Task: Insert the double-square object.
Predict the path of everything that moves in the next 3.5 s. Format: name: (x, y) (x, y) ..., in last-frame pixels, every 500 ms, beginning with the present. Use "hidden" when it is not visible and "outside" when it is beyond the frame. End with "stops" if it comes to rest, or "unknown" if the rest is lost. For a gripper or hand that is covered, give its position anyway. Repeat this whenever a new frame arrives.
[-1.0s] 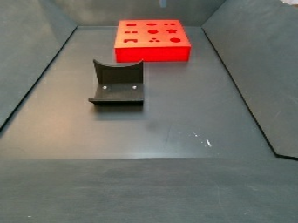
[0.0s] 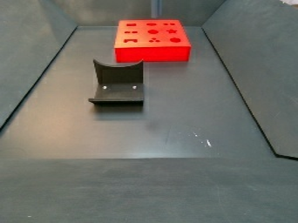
blue-gray double-square peg: (156, 8) (148, 10) (140, 12) (135, 13) (134, 13) (131, 13) stops

